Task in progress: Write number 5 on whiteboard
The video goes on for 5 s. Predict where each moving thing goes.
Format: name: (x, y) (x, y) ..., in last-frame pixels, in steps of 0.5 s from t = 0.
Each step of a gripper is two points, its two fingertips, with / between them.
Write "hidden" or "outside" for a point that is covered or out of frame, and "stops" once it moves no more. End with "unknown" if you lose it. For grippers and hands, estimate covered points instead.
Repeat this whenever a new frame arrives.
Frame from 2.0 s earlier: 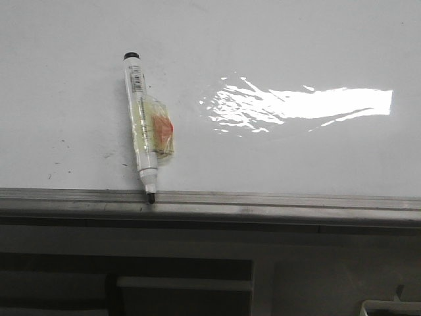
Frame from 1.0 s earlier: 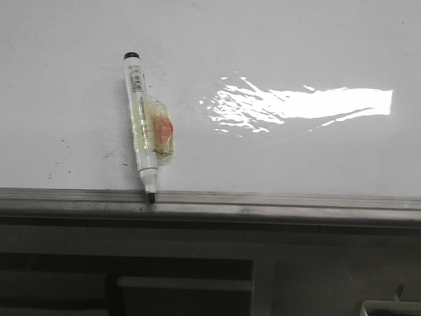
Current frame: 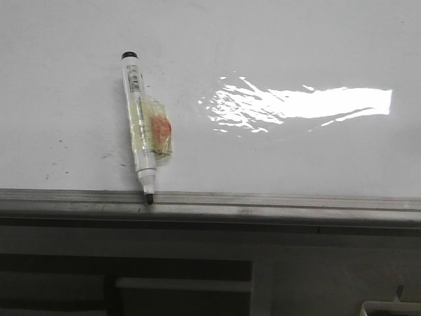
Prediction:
white marker with taped red piece: (144, 127) (144, 127) (144, 127) (146, 126) (171, 127) (258, 146) (286, 147) (297, 94) (308, 73) (311, 76) (324, 35)
left gripper: outside outside (143, 122)/(109, 82) (157, 157)/(140, 94) (172, 165)/(166, 111) (214, 204)/(208, 167) (227, 199)/(226, 161) (243, 147)/(239, 112) (257, 125)/(252, 90) (258, 128)/(254, 92) (272, 94)/(265, 57)
right gripper: outside outside outside outside outside outside outside outside (370, 46)/(349, 26) outside (341, 14)/(352, 10)

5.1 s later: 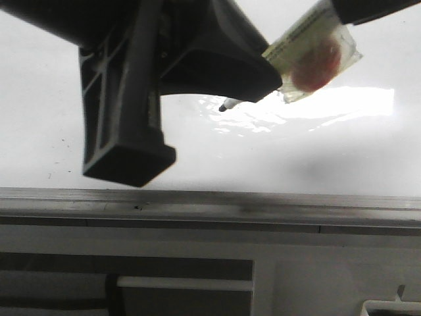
white marker with taped red piece: (327, 26) (327, 26) (321, 47) (327, 28) (397, 3) (389, 0) (369, 5) (350, 14) (340, 44) (339, 67) (341, 86)
left gripper: (275, 87)/(267, 50) (275, 87)/(266, 51) (270, 89)/(263, 55) (286, 97)/(254, 26) outside outside outside outside outside outside outside
right gripper: (341, 14)/(352, 10) (263, 47)/(289, 39) (283, 54)/(299, 46) (286, 30)/(306, 26) (388, 1)/(398, 0) outside outside (329, 15)/(340, 8) (318, 43)/(329, 36) (316, 63)/(327, 56) (317, 82)/(328, 74)

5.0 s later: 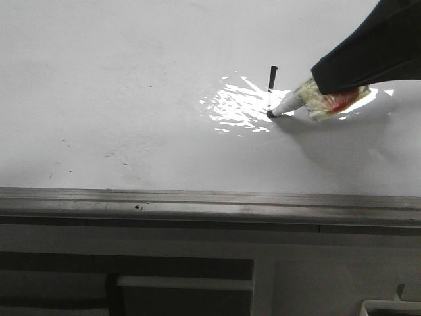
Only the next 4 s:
white marker with taped red piece: (341, 86) (390, 105) (356, 144) (355, 31) (348, 24) (336, 48) (336, 59) (374, 59) (405, 23)
right gripper: (317, 82)/(328, 74) (368, 100)/(378, 92) (332, 140)/(342, 131) outside (326, 21)/(337, 16) (313, 46)/(324, 39) (314, 56)/(325, 48) (354, 55)/(364, 48) outside

